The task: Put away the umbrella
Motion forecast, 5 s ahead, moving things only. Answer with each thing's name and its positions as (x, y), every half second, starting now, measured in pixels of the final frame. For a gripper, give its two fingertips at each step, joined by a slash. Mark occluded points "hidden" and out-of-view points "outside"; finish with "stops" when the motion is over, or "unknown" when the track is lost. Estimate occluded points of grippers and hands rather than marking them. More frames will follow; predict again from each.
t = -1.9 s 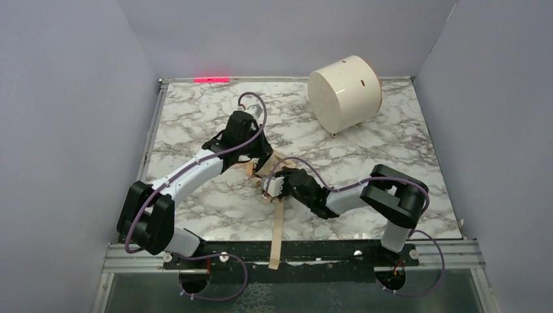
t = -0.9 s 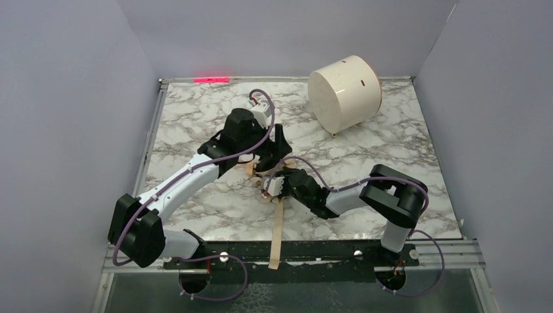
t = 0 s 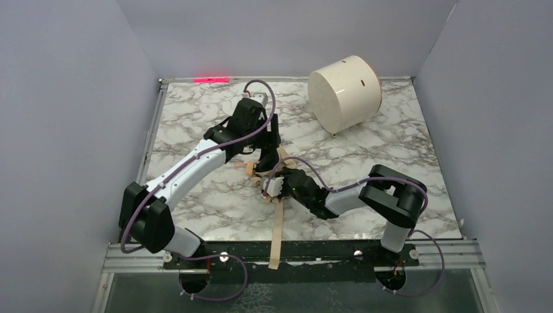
robot's left gripper: (260, 140)/(280, 140) (258, 147)/(277, 141) (275, 145)/(281, 143) (289, 143)/(289, 143) (278, 160)/(278, 160) (262, 120)/(279, 127) (255, 130)/(269, 139) (264, 155)/(269, 169) (268, 165)/(270, 181) (273, 170)/(273, 179) (276, 171)/(276, 180)
robot's right gripper: (281, 178)/(282, 170) (280, 178)/(282, 170) (280, 178)/(282, 170) (280, 178)/(282, 170) (280, 178)/(282, 170) (280, 178)/(281, 170) (280, 178)/(281, 170) (280, 178)/(281, 170) (280, 178)/(281, 171) (283, 180)/(284, 172) (289, 196)/(293, 181)

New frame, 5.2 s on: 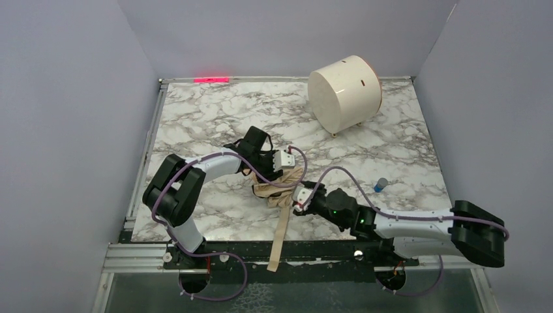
robot's left gripper: (275, 171)/(276, 180) (274, 168)/(274, 178) (274, 165)/(274, 175) (275, 164)/(275, 173) (275, 164)/(275, 173) (274, 163)/(274, 173) (263, 155)/(267, 165) (252, 152)/(265, 159) (269, 175)/(278, 179) (264, 183)/(273, 188) (263, 183)/(265, 184)
robot's right gripper: (292, 196)/(298, 181) (311, 172)/(324, 164) (293, 155)/(305, 148) (285, 169)/(293, 159) (280, 176)/(286, 167) stops

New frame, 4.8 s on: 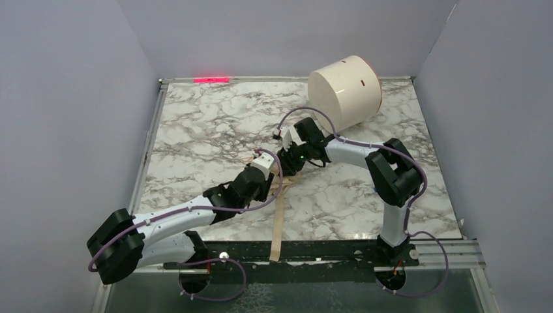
robot's left gripper: (260, 181)/(269, 185) (271, 184)/(271, 184) (276, 196)/(276, 196) (267, 200)/(275, 201) (239, 155)/(256, 156) (233, 141)/(253, 149) (265, 159)/(271, 176) (268, 172)/(271, 184) (272, 177)/(273, 183) (269, 167)/(271, 174) (269, 166)/(271, 172)
robot's right gripper: (281, 174)/(285, 169) (281, 174)/(285, 169) (281, 174)/(285, 169) (281, 174)/(285, 168) (280, 177)/(283, 168) (280, 180)/(281, 171) (280, 182)/(280, 174) (280, 182)/(280, 174) (285, 186)/(286, 173) (294, 188)/(302, 172) (304, 181)/(316, 177)

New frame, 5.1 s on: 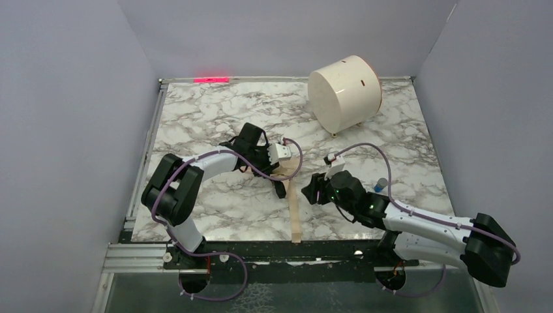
beige folding umbrella: (276, 170) (276, 166) (276, 166) (276, 166) (276, 164) (276, 163) (277, 162) (279, 161) stops
robot's left gripper: (269, 166)/(271, 172) (269, 163)/(271, 169) (269, 162)/(271, 168) (269, 162)/(271, 168) (269, 161)/(271, 167) (268, 161)/(271, 166) (267, 160)/(271, 166) (270, 157)/(273, 162) stops
robot's right gripper: (303, 188)/(314, 185) (297, 207)/(311, 204) (291, 207)/(304, 204) (297, 200)/(299, 200) (288, 202)/(289, 201) (274, 210)/(274, 210) (279, 216)/(279, 216) (290, 223)/(291, 223) (310, 193)/(322, 192) (312, 154)/(325, 153) (295, 128)/(310, 118)

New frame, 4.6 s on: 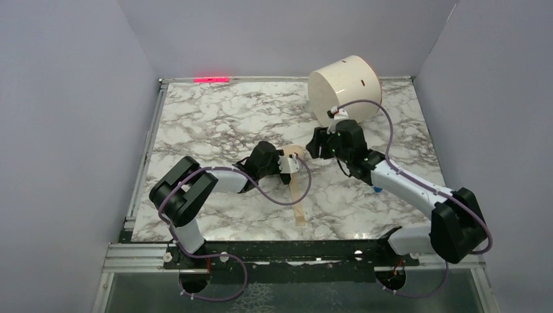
robot's left gripper: (272, 156)/(274, 162) (275, 155)/(276, 161) (276, 153)/(277, 159) (277, 153)/(277, 159) (277, 153)/(277, 159) (273, 144)/(281, 160) (230, 126)/(252, 135) (247, 123)/(263, 139) (268, 145)/(273, 164) (276, 155)/(276, 173) (279, 163)/(278, 173)
robot's right gripper: (307, 146)/(321, 144) (294, 129)/(306, 116) (297, 156)/(300, 141) (293, 162)/(295, 149) (294, 161)/(295, 155) (295, 160)/(297, 152) (294, 162)/(296, 153) (291, 170)/(295, 162) (289, 176)/(292, 169) stops

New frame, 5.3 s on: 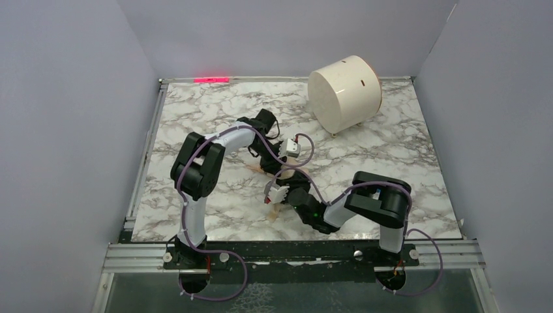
robot's left gripper: (280, 170)/(279, 174) (280, 171)/(279, 176) (273, 169)/(273, 175) (273, 167)/(273, 172) (272, 165)/(272, 170) (273, 164)/(272, 169) (272, 164)/(272, 170) (269, 161)/(273, 176) (233, 146)/(252, 161) (234, 127)/(253, 142) (265, 147)/(269, 168)
robot's right gripper: (292, 179)/(294, 171) (293, 185)/(304, 169) (304, 185)/(319, 174) (297, 166)/(313, 156) (287, 164)/(297, 149) (285, 172)/(291, 159) (286, 171)/(288, 165) (286, 170)/(289, 164) (283, 172)/(286, 164) (282, 177)/(284, 169) (281, 181)/(282, 174)

